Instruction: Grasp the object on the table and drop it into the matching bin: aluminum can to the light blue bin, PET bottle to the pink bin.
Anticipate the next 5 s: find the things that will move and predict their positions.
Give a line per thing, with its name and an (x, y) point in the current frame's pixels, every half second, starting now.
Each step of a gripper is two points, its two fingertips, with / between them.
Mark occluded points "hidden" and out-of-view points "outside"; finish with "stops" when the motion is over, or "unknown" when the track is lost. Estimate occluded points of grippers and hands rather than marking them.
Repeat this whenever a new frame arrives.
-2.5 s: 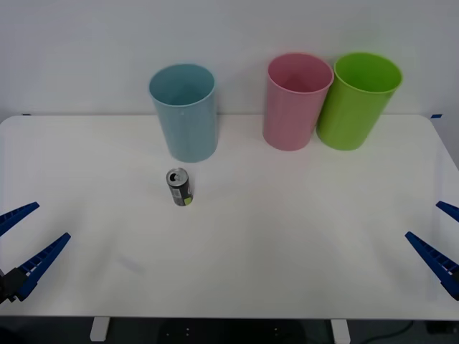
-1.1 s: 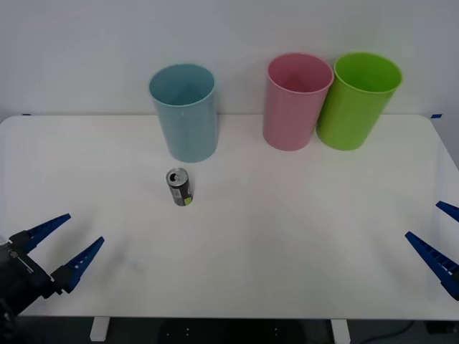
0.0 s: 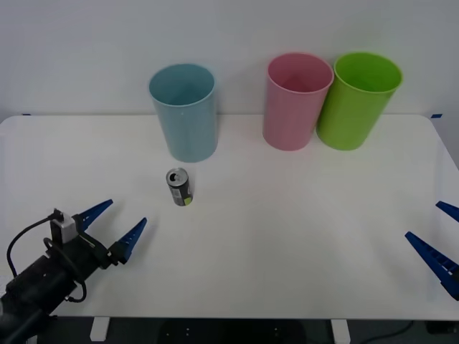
black aluminum can: (179, 187) (179, 187) (179, 187) (179, 187) (179, 187) (179, 187) (173, 185) (158, 175) (138, 151) (117, 126) (108, 89)
robot's left gripper: (142, 218)/(111, 202) (166, 209)/(134, 194) (185, 200)/(152, 186) (194, 193)/(163, 180) (199, 187)/(168, 175) (195, 185)/(175, 176) (185, 180)/(183, 180) (160, 174)/(158, 173) (126, 154)/(124, 153) (119, 123)/(117, 123) (118, 80)/(116, 80)

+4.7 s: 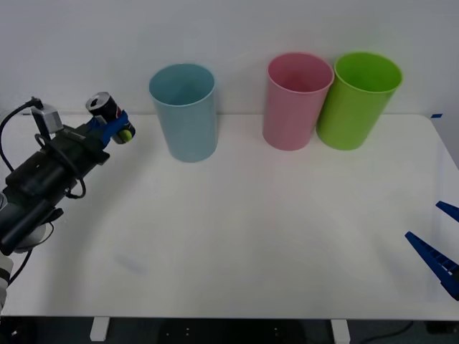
black aluminum can: (110, 118) (109, 75) (120, 47) (145, 42) (164, 42) (177, 62) hidden hidden hidden hidden hidden
robot's left gripper: (120, 110)/(118, 109) (117, 67)/(115, 67) (129, 36)/(127, 36) (155, 36)/(153, 35) (175, 35)/(173, 35) (183, 36)/(175, 34) (197, 37)/(164, 30) (180, 42)/(151, 37) (147, 61)/(120, 53) (102, 98)/(77, 83) (70, 132)/(44, 112)

